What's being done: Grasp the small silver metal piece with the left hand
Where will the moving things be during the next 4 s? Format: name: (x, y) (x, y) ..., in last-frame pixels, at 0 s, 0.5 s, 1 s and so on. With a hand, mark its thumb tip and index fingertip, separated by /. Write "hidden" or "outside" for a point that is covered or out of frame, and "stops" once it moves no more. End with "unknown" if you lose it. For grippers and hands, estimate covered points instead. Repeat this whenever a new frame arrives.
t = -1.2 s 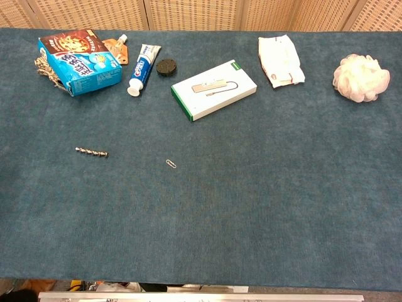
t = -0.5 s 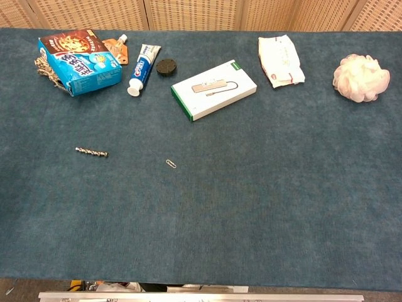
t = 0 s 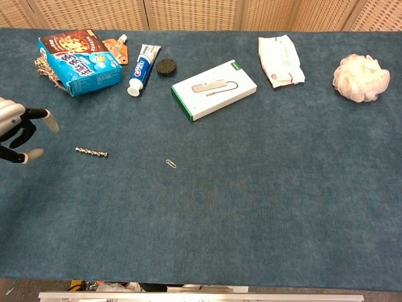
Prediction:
small silver metal rod: (92, 152) (92, 152) (92, 152) (92, 152) (92, 152) (93, 151) (98, 148) (113, 143) (127, 141)
left robot hand: (42, 152)/(57, 130) (71, 153)/(78, 139) (80, 155)/(83, 143) (80, 157)/(82, 145) (82, 154)/(82, 146) (83, 153)/(84, 146) (87, 149)/(87, 142) (100, 142)/(102, 135) (114, 139)/(116, 131)

